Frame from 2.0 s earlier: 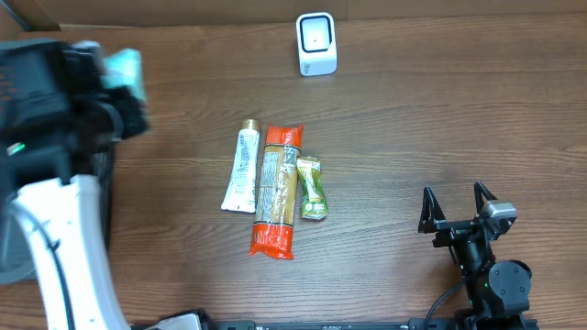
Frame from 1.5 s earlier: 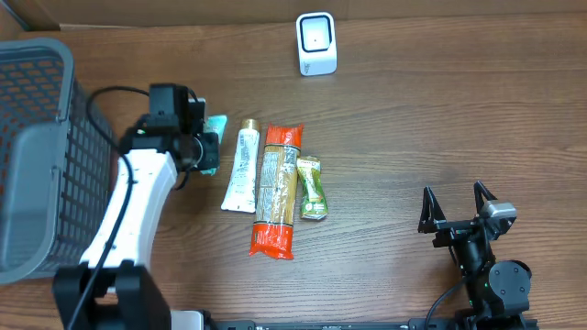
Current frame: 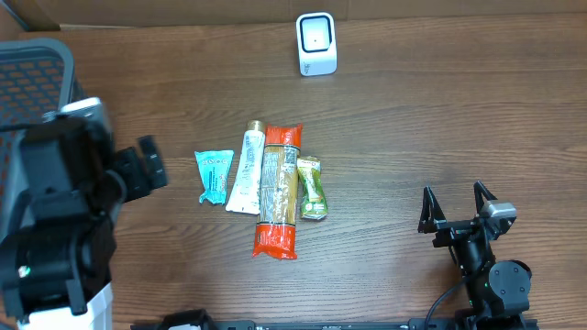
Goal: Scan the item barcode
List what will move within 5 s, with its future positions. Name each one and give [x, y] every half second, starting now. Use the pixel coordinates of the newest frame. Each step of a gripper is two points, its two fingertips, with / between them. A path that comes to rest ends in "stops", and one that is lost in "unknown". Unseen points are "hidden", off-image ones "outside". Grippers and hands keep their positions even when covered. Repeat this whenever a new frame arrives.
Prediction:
robot's left gripper: [85, 165]/[149, 148] [81, 146]/[142, 146] [98, 142]/[155, 144] stops
robot's right gripper: [426, 189]/[473, 183] [426, 189]/[473, 183] [426, 189]/[473, 183] [426, 189]/[473, 183] [426, 189]/[473, 183] [427, 188]/[475, 183] [421, 187]/[469, 171] [397, 143]/[440, 131] [335, 138]/[373, 131] [318, 158]/[351, 156] [297, 183]/[329, 176]

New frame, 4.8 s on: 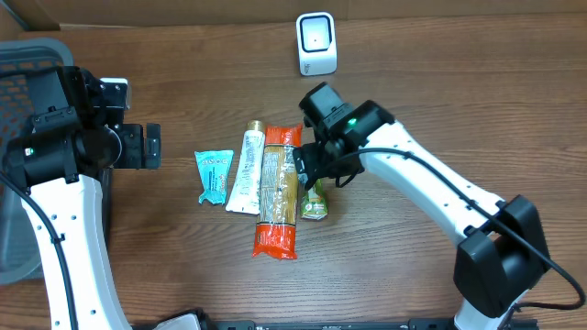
green snack pouch: [312, 188] [315, 186] [335, 175] [349, 171] [341, 171] [325, 172] [338, 178] [338, 179] [340, 179] [347, 182] [347, 183]
robot's right gripper: [300, 175]/[334, 168] [309, 193]/[338, 187] [333, 176]/[355, 174] [335, 166]/[358, 167] [344, 169]/[345, 169] [320, 171]/[321, 171] [341, 165]/[360, 168] [314, 178]/[357, 179] [331, 193]/[347, 195] [335, 191]/[355, 192] [341, 166]/[357, 168]

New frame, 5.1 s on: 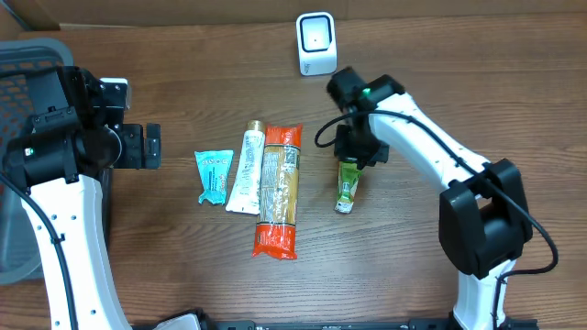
green snack pouch: [348, 183] [347, 187] [347, 190] [347, 191] [346, 191] [348, 193] [351, 194] [354, 191] [356, 185] [349, 183] [326, 170]
robot's right gripper: [351, 162]/[358, 163] [344, 176]/[346, 177] [345, 169]/[349, 169] [343, 184]/[343, 184] [339, 197]/[339, 197] [330, 195]/[350, 197] [349, 171]/[359, 172] [343, 179]/[352, 181] [365, 154]/[384, 157] [363, 202]/[382, 203] [323, 178]/[340, 179]

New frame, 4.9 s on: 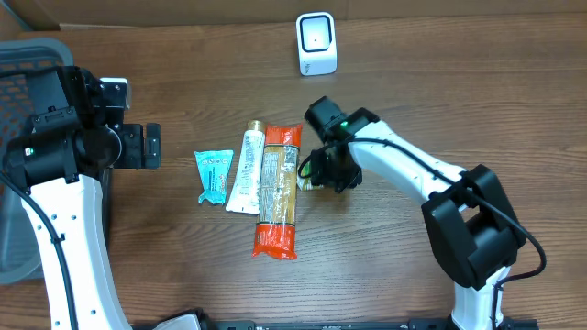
green snack pouch: [326, 171] [328, 164] [328, 164] [338, 165] [360, 175] [360, 175] [365, 169] [378, 157] [389, 153] [391, 154] [395, 155]
robot's right gripper: [316, 184]/[334, 185] [340, 141]/[366, 141] [347, 153]/[356, 151] [366, 160]/[366, 160] [377, 172]/[396, 174] [342, 175]/[354, 169] [324, 195]/[337, 184] [360, 145]/[373, 143] [400, 114]/[430, 124] [382, 155]/[414, 167] [380, 168]/[392, 173]

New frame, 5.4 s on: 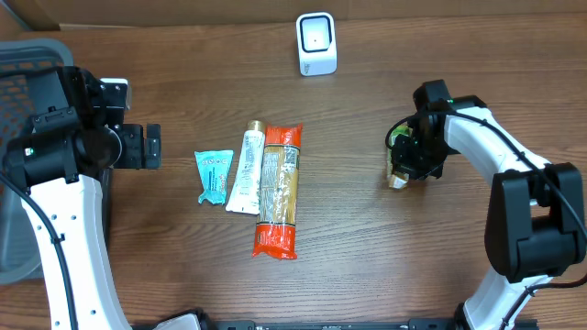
green snack pouch: [399, 157] [399, 160] [400, 159] [400, 159] [408, 160] [412, 158] [395, 171] [382, 173] stops
robot's right gripper: [396, 174]/[401, 175] [371, 177]/[406, 173] [410, 139]/[448, 158] [388, 166]/[416, 181] [392, 173]/[393, 174] [413, 171]/[416, 172] [391, 184]/[415, 181] [375, 148]/[421, 152] [365, 173]/[408, 172] [366, 189]/[403, 183] [388, 189]/[390, 189]

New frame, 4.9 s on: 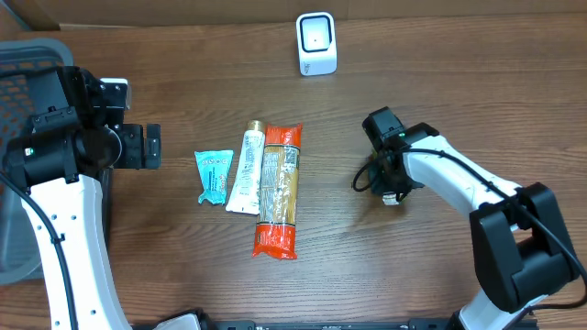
green snack pouch: [385, 174] [379, 166] [356, 111] [355, 60] [350, 25] hidden [323, 18] [324, 20] [331, 19] [330, 28] [397, 71]
robot's right gripper: [388, 188]/[390, 188] [373, 173]/[375, 173] [354, 125]/[355, 125] [352, 77]/[354, 77] [361, 26]/[364, 25] [343, 21]/[345, 19] [337, 27]/[338, 26] [339, 33]/[340, 31] [347, 29]/[348, 27] [338, 44]/[340, 42] [384, 98]/[386, 97]

